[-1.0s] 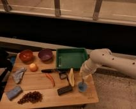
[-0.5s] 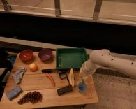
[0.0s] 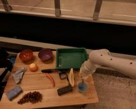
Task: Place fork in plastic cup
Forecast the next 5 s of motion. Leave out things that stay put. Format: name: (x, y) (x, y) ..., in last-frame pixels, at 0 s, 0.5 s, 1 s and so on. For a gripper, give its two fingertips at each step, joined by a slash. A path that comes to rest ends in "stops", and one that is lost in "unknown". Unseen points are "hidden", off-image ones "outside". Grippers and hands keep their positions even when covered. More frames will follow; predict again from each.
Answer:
metal fork: (83, 81) (83, 83) (83, 86) (85, 89) (85, 90) (85, 88) (84, 87) (85, 87) (85, 87) (84, 88) (83, 88)
robot's right gripper: (82, 75)/(83, 75) (82, 78)/(83, 78) (83, 81)/(84, 81) (83, 83)/(84, 83) (83, 86)/(84, 86) (82, 86)/(83, 86) (83, 83)/(84, 83) (81, 83)/(86, 84) (81, 83)/(86, 83) (78, 83)/(86, 84) (78, 83)/(87, 84)

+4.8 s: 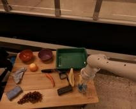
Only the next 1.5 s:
robot's right gripper: (78, 83)/(87, 84) (79, 81)/(88, 82) (79, 80)/(89, 81) (79, 80)/(89, 81)

